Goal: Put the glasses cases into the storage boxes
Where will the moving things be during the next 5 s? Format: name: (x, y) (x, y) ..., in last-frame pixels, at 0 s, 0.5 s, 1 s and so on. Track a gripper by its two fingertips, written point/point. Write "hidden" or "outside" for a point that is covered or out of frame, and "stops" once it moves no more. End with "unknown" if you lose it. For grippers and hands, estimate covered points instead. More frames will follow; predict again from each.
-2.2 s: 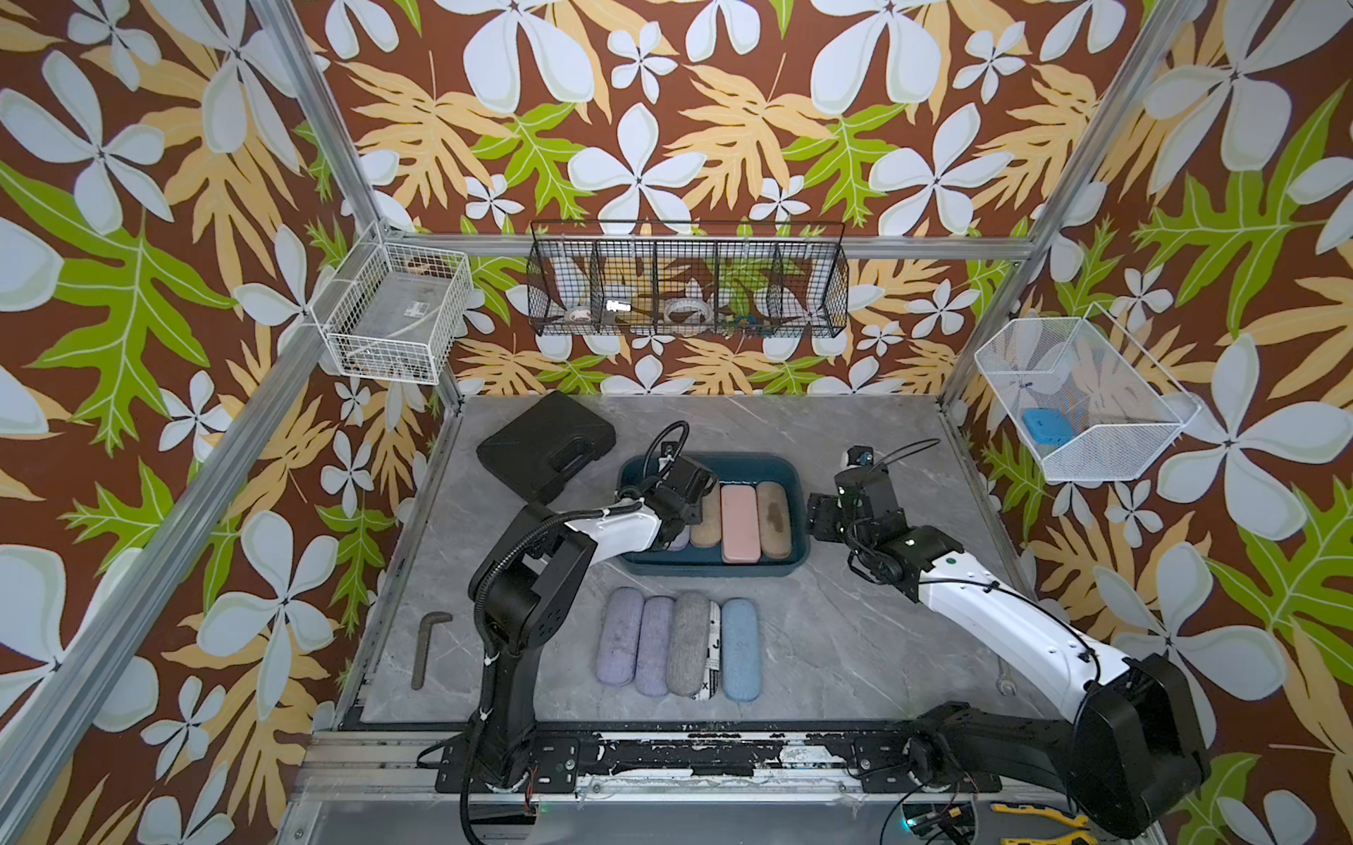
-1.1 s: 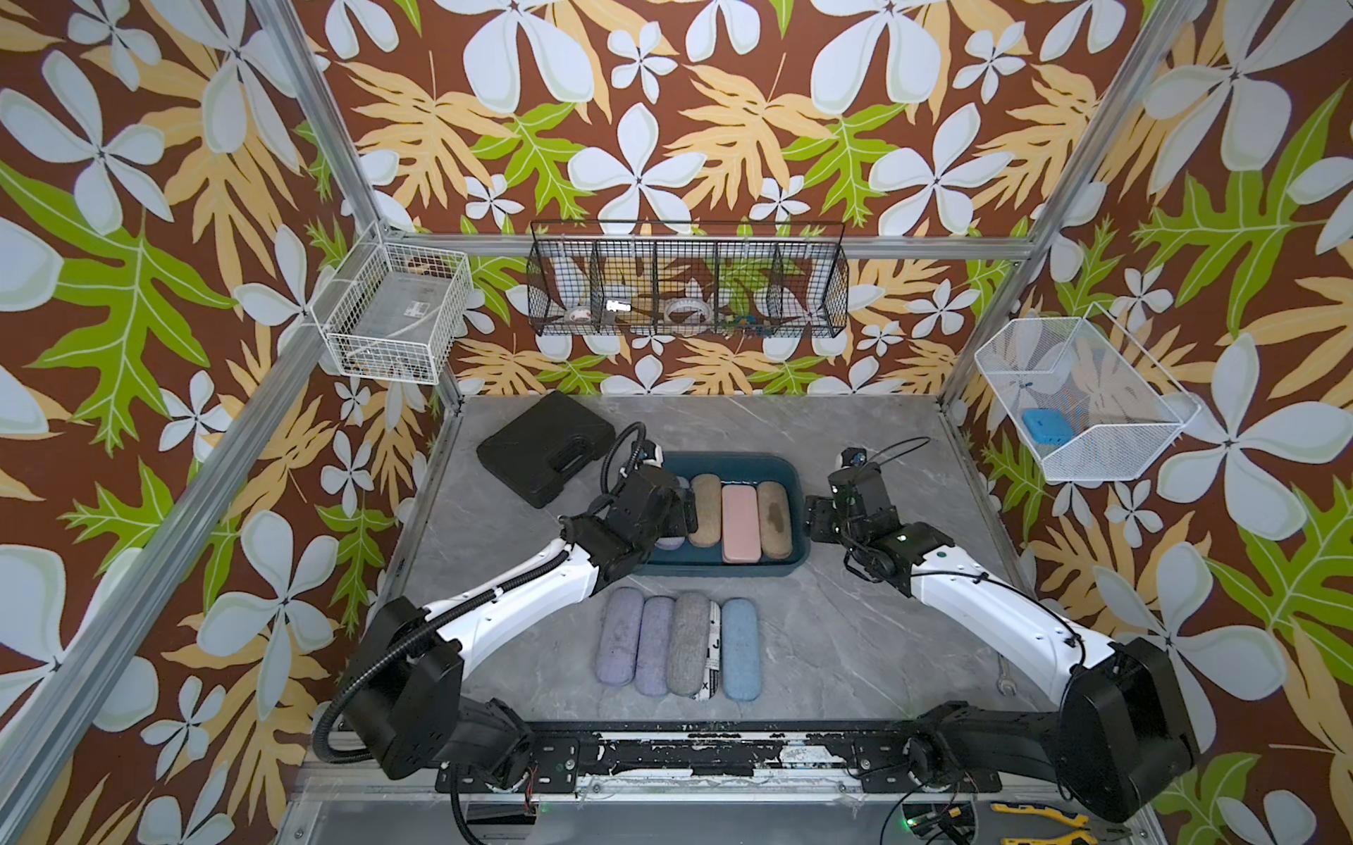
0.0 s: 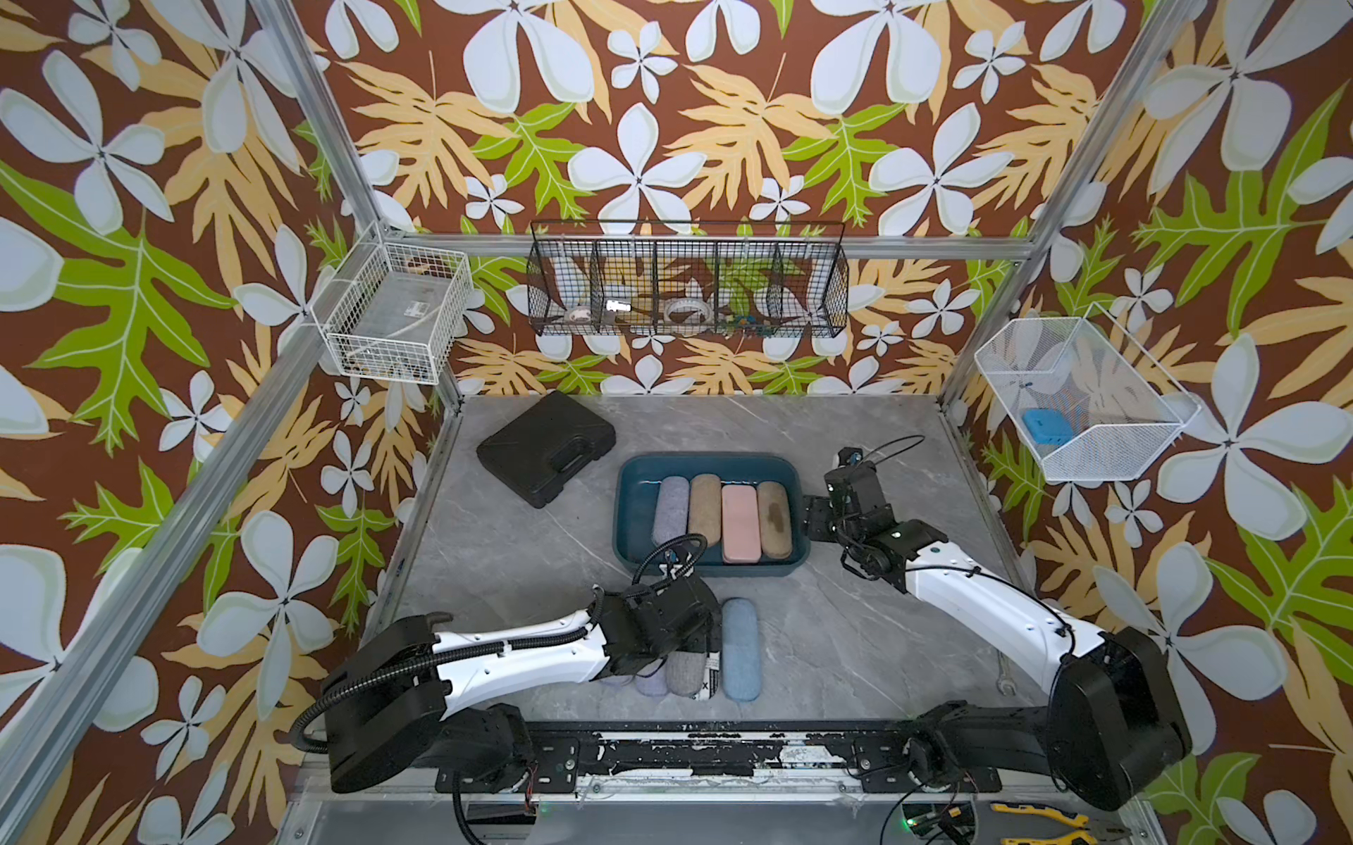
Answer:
gray glasses case: (687, 642) (687, 642) (688, 641) (685, 619) (677, 574) (664, 533) (654, 519) (646, 514) stops
robot's left gripper: (673, 616)/(720, 620) (675, 624)/(718, 628) (681, 620)/(716, 625) (679, 599)/(714, 603) (661, 543)/(696, 542) (647, 508)/(681, 506) (640, 496)/(672, 495) (631, 496)/(662, 496) (627, 492)/(657, 493) (627, 492)/(657, 494) (628, 481)/(663, 482)

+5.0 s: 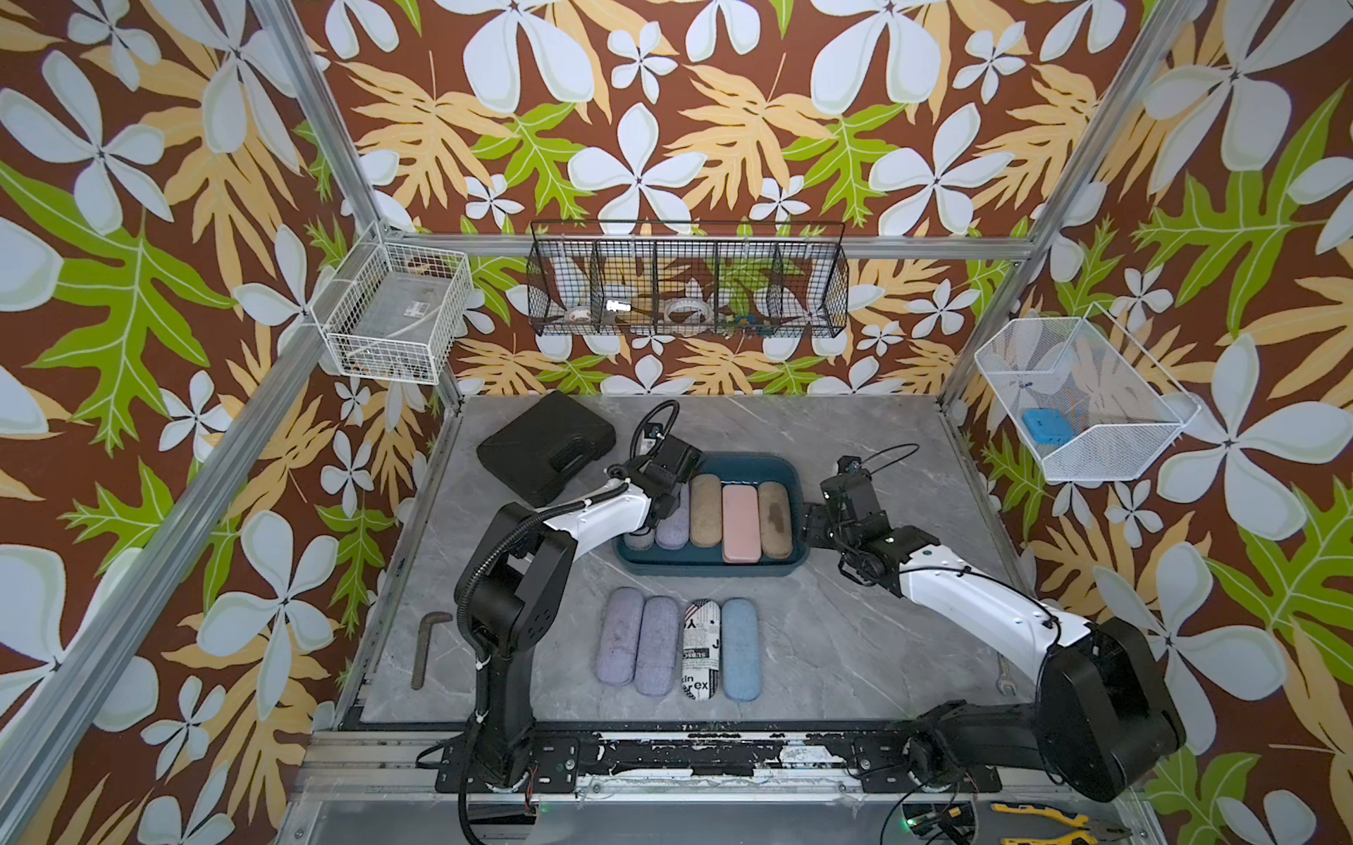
light blue glasses case: (740, 649) (740, 649) (740, 649) (740, 649) (740, 649) (742, 650) (747, 649) (757, 643) (766, 605) (769, 574) (771, 549)
robot's left gripper: (628, 482)/(663, 483) (630, 463)/(668, 461) (628, 464)/(673, 458) (627, 470)/(672, 464) (627, 472)/(672, 466) (627, 474)/(673, 468) (627, 476)/(672, 470) (626, 475)/(671, 469) (622, 474)/(668, 468) stops
robot's right gripper: (804, 513)/(845, 519) (797, 525)/(838, 528) (757, 586)/(801, 584) (723, 619)/(768, 611) (721, 633)/(762, 624) (720, 642)/(760, 631) (726, 641)/(756, 632) (731, 634)/(761, 625) (737, 595)/(769, 587) (744, 533)/(775, 527) (755, 498)/(785, 496)

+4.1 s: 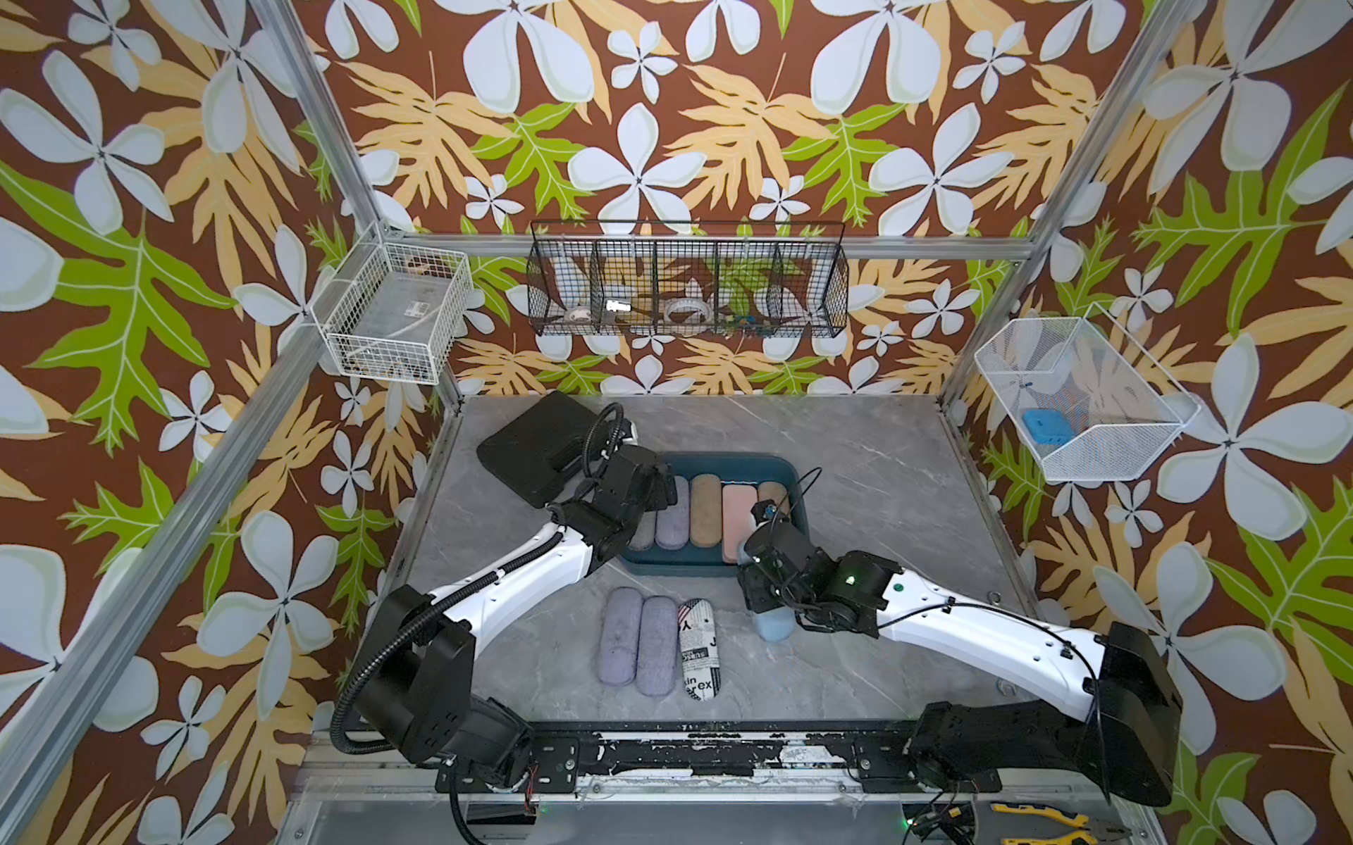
light blue glasses case: (767, 591) (770, 567) (772, 543) (774, 520) stops
robot's left gripper: (621, 474)/(667, 469) (618, 480)/(664, 474) (618, 483)/(663, 478) (618, 487)/(663, 482) (617, 493)/(662, 488) (607, 505)/(652, 497) (586, 582)/(629, 572) (587, 606)/(630, 597) (596, 611)/(639, 605) (597, 616)/(641, 612) (597, 623)/(635, 619)
robot's right gripper: (739, 577)/(772, 569) (746, 517)/(778, 512) (755, 499)/(785, 496) (756, 504)/(788, 501) (763, 503)/(795, 501) (764, 480)/(804, 480) (770, 484)/(811, 484) (774, 494)/(815, 494) (779, 493)/(820, 494) stops

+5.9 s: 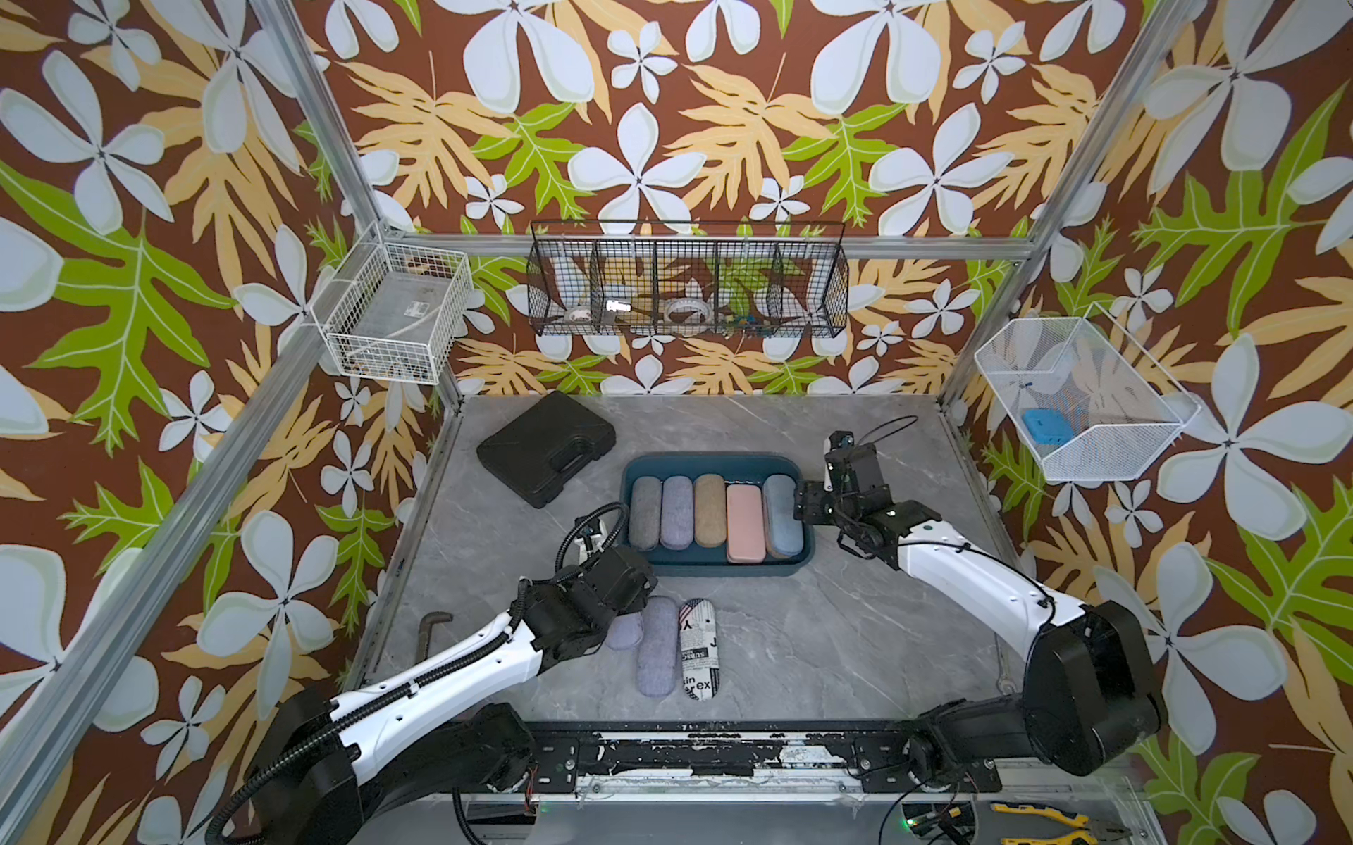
purple glasses case: (628, 602) (668, 537) (701, 525) (733, 514) (748, 513) stops
robot's left gripper: (600, 581)/(637, 573) (643, 513)/(679, 508) (698, 478)/(733, 475) (722, 487)/(755, 484) (736, 496)/(767, 493) (733, 502)/(770, 498) (717, 485)/(759, 478) (661, 554)/(706, 550) (628, 611)/(674, 604) (634, 623)/(679, 618) (639, 631)/(680, 628)
robot's right gripper: (795, 492)/(836, 495) (821, 493)/(864, 499) (836, 498)/(879, 505) (840, 501)/(882, 509) (841, 506)/(884, 514) (843, 507)/(885, 514) (843, 510)/(885, 519) (832, 512)/(873, 521) (817, 502)/(855, 510) stops

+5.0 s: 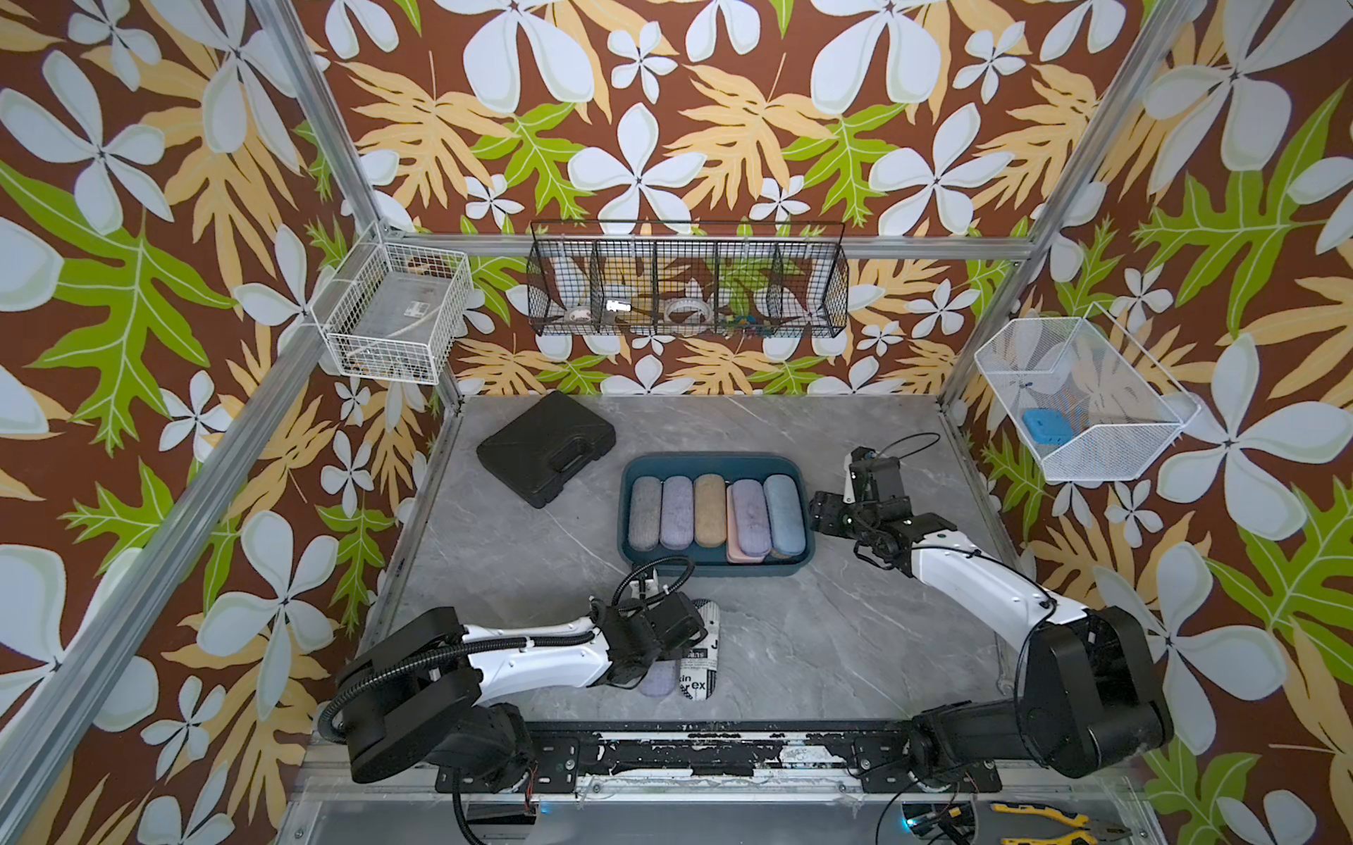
purple glasses case: (662, 644) (662, 634) (663, 612) (678, 560) (709, 519) stops
robot's left gripper: (639, 631)/(680, 628) (641, 623)/(677, 618) (636, 600)/(672, 594) (653, 540)/(687, 533) (690, 496)/(724, 492) (700, 501)/(732, 498) (699, 500)/(735, 495) (692, 493)/(735, 485) (692, 554)/(738, 548) (678, 608)/(726, 606) (678, 631)/(725, 632)

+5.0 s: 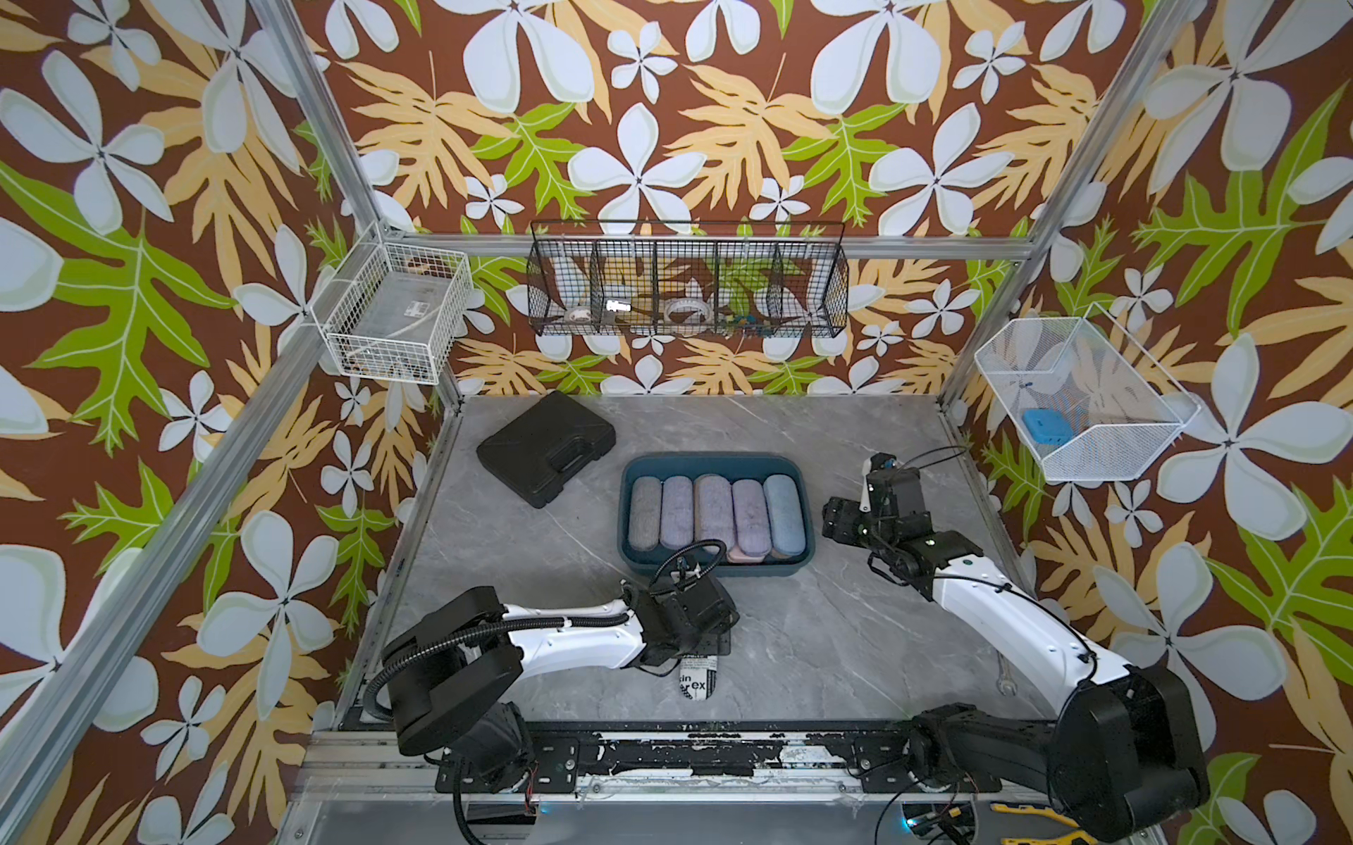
newspaper-print glasses case: (700, 649) (700, 649) (696, 645) (687, 612) (675, 542) (676, 519) stops
robot's left gripper: (678, 630)/(726, 631) (689, 634)/(726, 635) (684, 631)/(719, 632) (673, 591)/(710, 590) (656, 514)/(692, 508) (660, 495)/(693, 491) (667, 496)/(699, 493) (669, 495)/(701, 491) (662, 475)/(702, 469) (556, 492)/(610, 475) (491, 512)/(546, 490)
robot's right gripper: (824, 510)/(864, 519) (824, 510)/(864, 519) (824, 511)/(864, 519) (823, 512)/(862, 521) (822, 512)/(862, 521) (822, 510)/(861, 519) (822, 511)/(862, 520) (821, 513)/(861, 521) (823, 512)/(864, 521) (857, 495)/(900, 508) (875, 495)/(921, 510)

